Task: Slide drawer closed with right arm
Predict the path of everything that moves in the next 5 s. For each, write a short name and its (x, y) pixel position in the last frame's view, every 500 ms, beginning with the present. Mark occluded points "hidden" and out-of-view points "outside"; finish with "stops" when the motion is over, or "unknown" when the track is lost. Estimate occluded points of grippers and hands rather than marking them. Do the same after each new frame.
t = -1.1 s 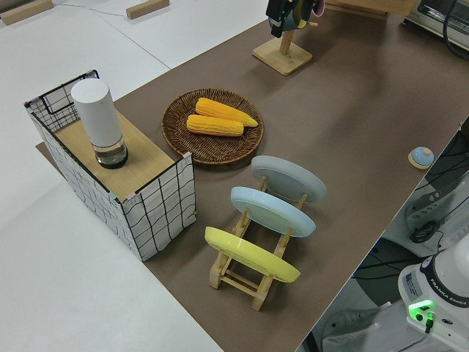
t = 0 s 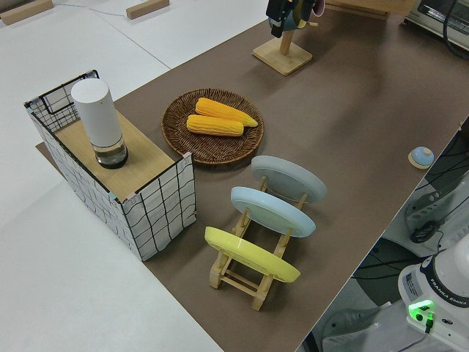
wooden drawer: (380, 5) (380, 5) (380, 5) (380, 5) (380, 5) (380, 5) (380, 5) (380, 5) (385, 4) (392, 2) hidden

